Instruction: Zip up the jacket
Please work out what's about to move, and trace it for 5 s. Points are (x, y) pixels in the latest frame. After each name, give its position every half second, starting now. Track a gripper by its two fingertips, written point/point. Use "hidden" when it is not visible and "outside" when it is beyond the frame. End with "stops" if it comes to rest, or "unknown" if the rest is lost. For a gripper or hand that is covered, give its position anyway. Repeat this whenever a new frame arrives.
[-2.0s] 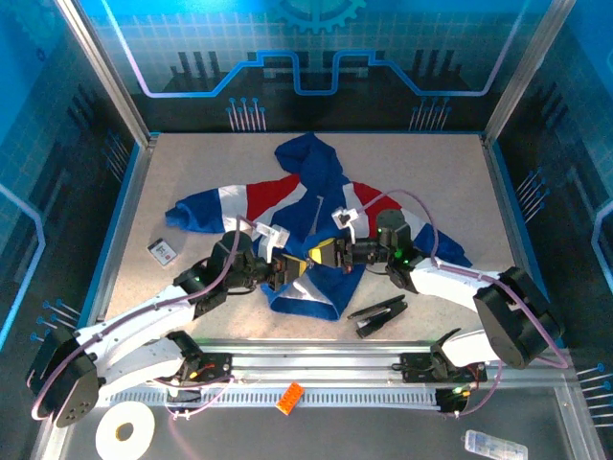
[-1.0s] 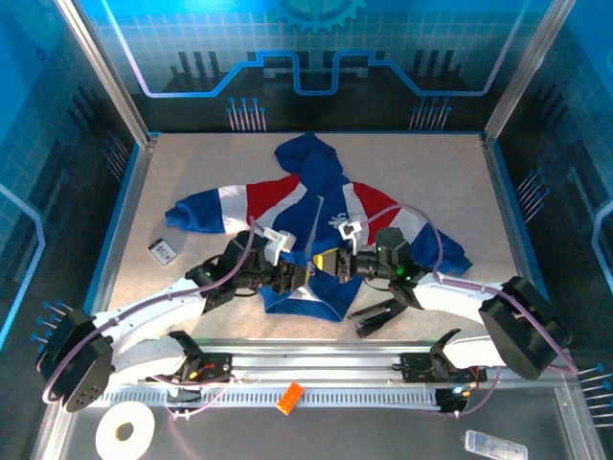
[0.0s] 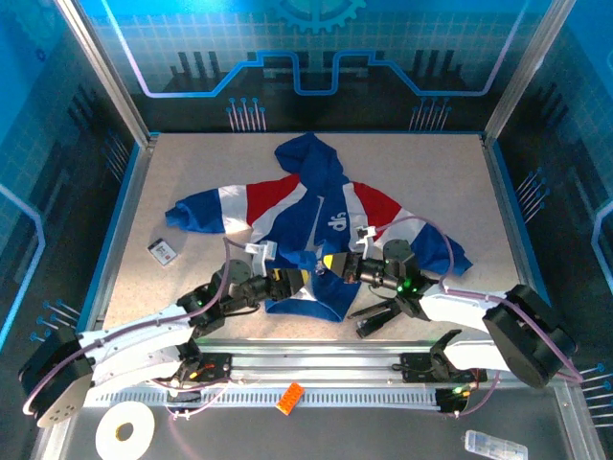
robot's left gripper: (296, 273)/(306, 274) (307, 269)/(315, 269) (314, 263)/(315, 263) (312, 266)/(312, 266) (306, 277)/(306, 277) (302, 278)/(302, 278) (305, 279)/(305, 279) (310, 276)/(310, 276) (310, 276)/(310, 276) (312, 274)/(312, 274) (308, 277)/(308, 277)
robot's right gripper: (326, 258)/(326, 258) (325, 257)/(325, 257) (324, 258)/(324, 258) (323, 259)/(323, 259) (321, 263)/(327, 262) (333, 277)/(341, 271) (325, 303)/(333, 294) (313, 300)/(324, 289) (308, 288)/(315, 281) (318, 281)/(319, 281) (316, 287)/(316, 286)

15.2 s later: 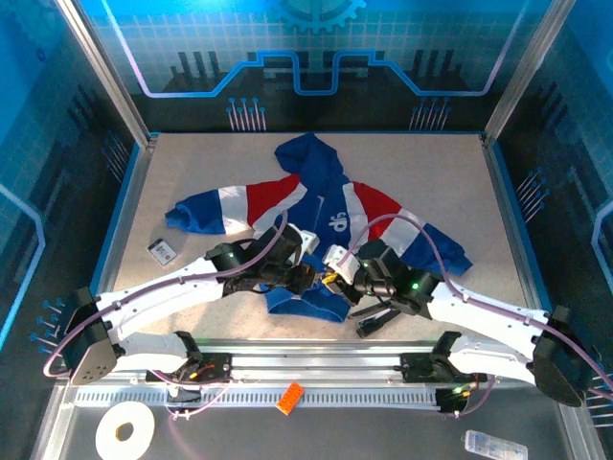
robot's left gripper: (312, 278)/(312, 278) (311, 281)/(311, 281) (311, 282)/(311, 282) (312, 282)/(312, 282) (311, 282)/(311, 282) (310, 281)/(310, 281) (304, 281)/(311, 284) (305, 282)/(311, 283) (309, 279)/(309, 279) (303, 279)/(303, 279) (298, 281)/(298, 281)
robot's right gripper: (328, 278)/(329, 276) (326, 275)/(326, 275) (321, 288)/(324, 279) (318, 293)/(322, 278) (319, 285)/(320, 281) (322, 284)/(322, 283) (323, 284)/(323, 283) (322, 283)/(322, 283) (324, 281)/(324, 280) (321, 274)/(321, 274) (320, 270)/(320, 270)

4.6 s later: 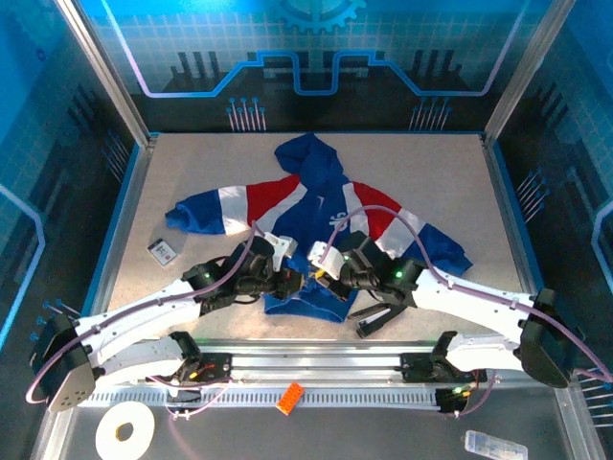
robot's left gripper: (302, 280)/(302, 280) (297, 281)/(297, 281) (292, 282)/(292, 282) (285, 287)/(285, 287) (279, 293)/(279, 293) stops
robot's right gripper: (320, 273)/(320, 273) (319, 269)/(319, 269) (315, 264)/(315, 264) (312, 257)/(312, 257) (308, 254)/(308, 254) (300, 287)/(303, 264) (297, 282)/(299, 271) (298, 283)/(299, 268) (300, 279)/(300, 276) (304, 273)/(304, 272) (305, 270)/(305, 270)

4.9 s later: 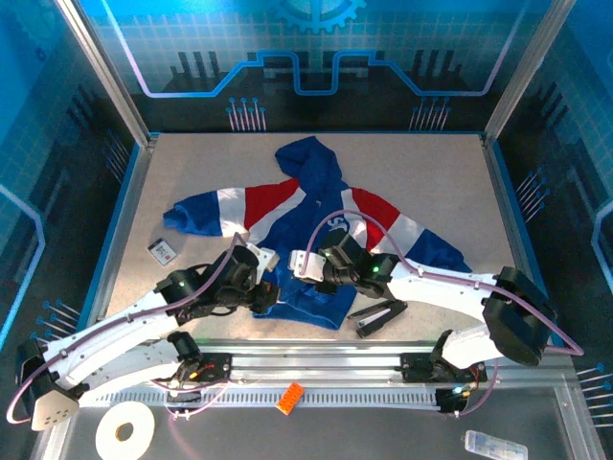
robot's right gripper: (304, 271)/(304, 271) (302, 265)/(302, 265) (305, 258)/(305, 258) (305, 251)/(305, 251) (308, 239)/(308, 239) (310, 228)/(310, 228) (311, 220)/(311, 220) (312, 213)/(312, 213) (312, 209)/(312, 208) (317, 202)/(317, 202) (319, 195)/(319, 195)

